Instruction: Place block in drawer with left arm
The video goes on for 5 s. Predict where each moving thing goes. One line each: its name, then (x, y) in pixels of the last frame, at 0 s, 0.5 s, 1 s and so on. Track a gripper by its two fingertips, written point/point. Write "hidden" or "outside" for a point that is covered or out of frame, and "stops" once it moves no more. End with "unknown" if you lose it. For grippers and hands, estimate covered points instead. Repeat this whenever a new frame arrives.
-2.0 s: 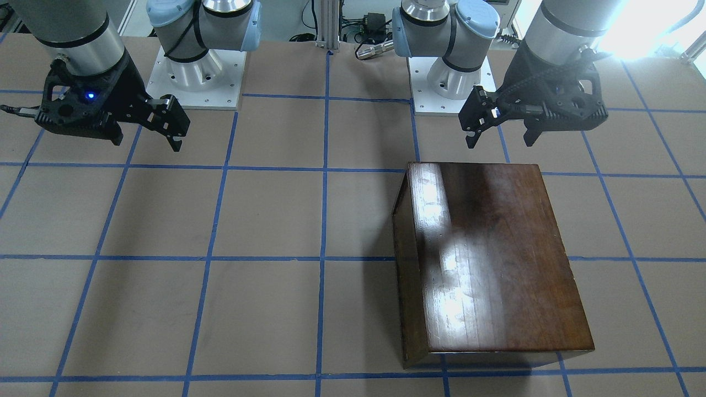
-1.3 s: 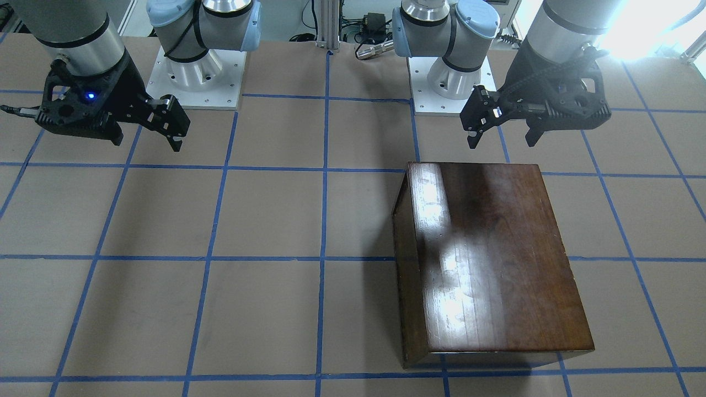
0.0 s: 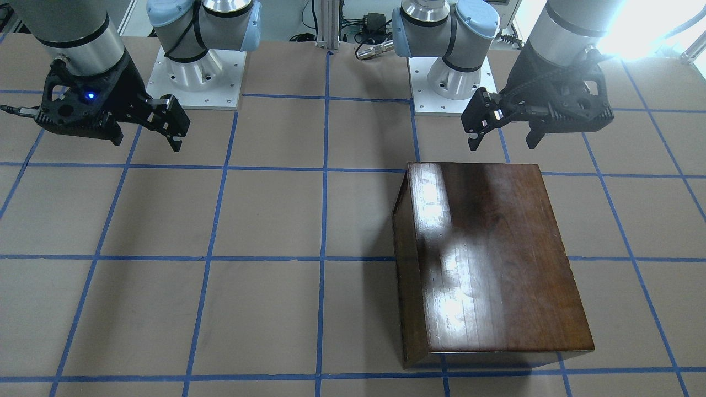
robot's left gripper: (525, 145)/(472, 147) (536, 149)/(483, 151) (580, 187)/(527, 188) (635, 233)/(583, 232) (652, 256)/(606, 253) (639, 263)/(601, 255) (616, 262)/(586, 254) (597, 263)/(569, 252) (588, 266)/(562, 256) (579, 266)/(554, 256) (575, 268)/(553, 259)

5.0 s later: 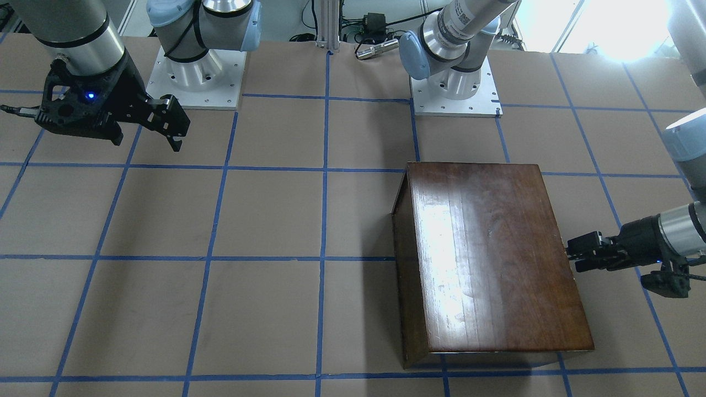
wooden drawer: hidden (510, 258) (515, 258) (523, 258) (531, 258) (537, 258) (542, 258) (547, 259) (552, 259) (556, 259) (559, 259)
robot's left gripper: (575, 268)/(553, 259) (580, 270)/(559, 262) (594, 266)/(572, 259) (600, 264)/(578, 258) (611, 258)/(588, 252) (616, 256)/(592, 251) (621, 254)/(597, 249) (627, 251)/(603, 247) (632, 250)/(606, 246) (637, 247)/(611, 243) (642, 245)/(614, 241)

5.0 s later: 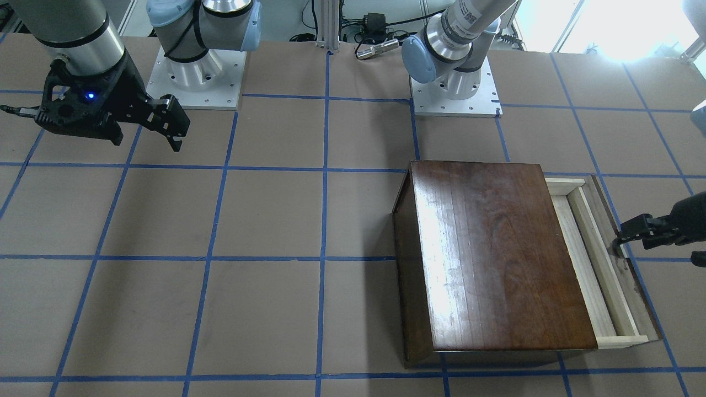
robot's left gripper: (642, 245)/(614, 241) (647, 244)/(618, 241) (652, 242)/(622, 239) (658, 241)/(626, 237) (693, 249)/(652, 245) outside/(687, 261) outside outside outside outside outside

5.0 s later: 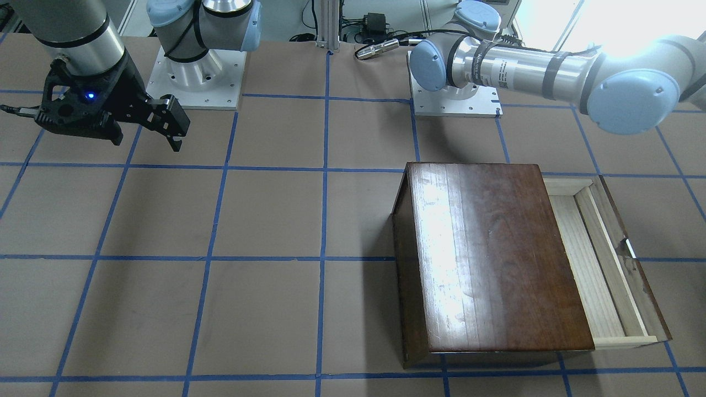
robot's left gripper: outside outside outside outside outside outside outside outside/(702, 241) (666, 246)/(638, 245) (624, 251)/(598, 250) (604, 256)/(579, 255)

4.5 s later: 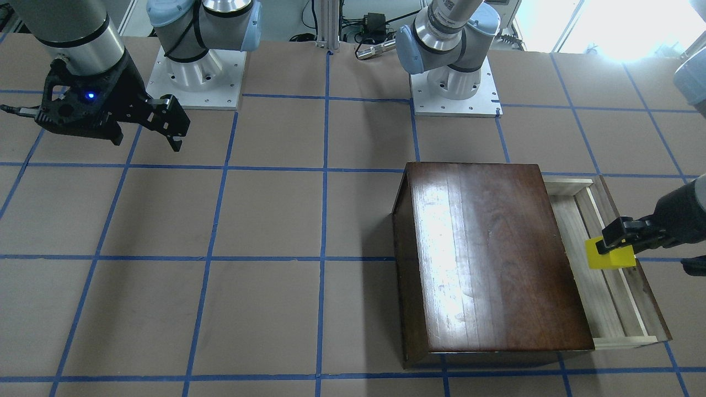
yellow block: (610, 253) (598, 254) (586, 256) stops
robot's left gripper: (627, 250)/(601, 249) (605, 255)/(580, 254) (601, 258)/(576, 257) (616, 255)/(574, 254) (629, 232)/(584, 231) (639, 176)/(592, 176) (642, 134)/(588, 133) (619, 137)/(565, 139) (562, 144)/(508, 149) (528, 151)/(473, 152) (525, 163)/(468, 162)

